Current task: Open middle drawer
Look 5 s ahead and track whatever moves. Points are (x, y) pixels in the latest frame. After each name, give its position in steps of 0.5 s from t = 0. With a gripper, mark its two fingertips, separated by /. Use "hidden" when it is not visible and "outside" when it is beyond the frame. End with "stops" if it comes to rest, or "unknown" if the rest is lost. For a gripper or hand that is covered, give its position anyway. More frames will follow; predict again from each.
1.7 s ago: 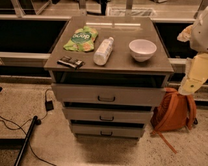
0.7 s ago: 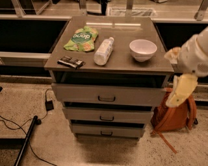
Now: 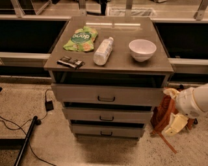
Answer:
robot gripper: (164, 92)/(163, 134) (160, 93)/(158, 134) (154, 99)/(153, 139) (150, 102)/(149, 141) (152, 95)/(150, 132) (142, 106)/(145, 142) (136, 113)/(142, 148) (134, 113)/(138, 147) (130, 110)/(132, 142) (128, 109)/(130, 139) (129, 107)/(130, 137)

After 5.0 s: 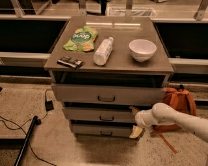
gray drawer with black handle: (107, 113) (107, 113) (107, 116) (107, 120) (107, 123) stops
robot gripper: (129, 107)/(130, 137) (129, 109)/(128, 131) (129, 114)/(128, 132) (129, 122)/(130, 137) (133, 128)/(135, 147) (136, 128)/(140, 156) (134, 126)/(136, 148) (129, 124)/(130, 133) (126, 122)/(126, 124) (123, 121)/(123, 123) (121, 122)/(121, 124)

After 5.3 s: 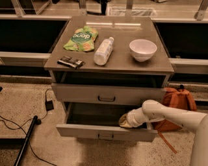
gray drawer with black handle: (107, 123) (106, 124) (106, 126) (106, 127) (106, 128) (106, 131) (106, 133) stops
robot gripper: (119, 122)/(120, 124) (120, 126)/(121, 128) (121, 128)/(122, 130) (123, 132)/(124, 134) (124, 134)/(124, 137) (125, 139)/(126, 142) (126, 142)/(127, 145) (125, 139)/(126, 142) (123, 135)/(124, 138) (122, 133)/(123, 135) (123, 125)/(126, 143)

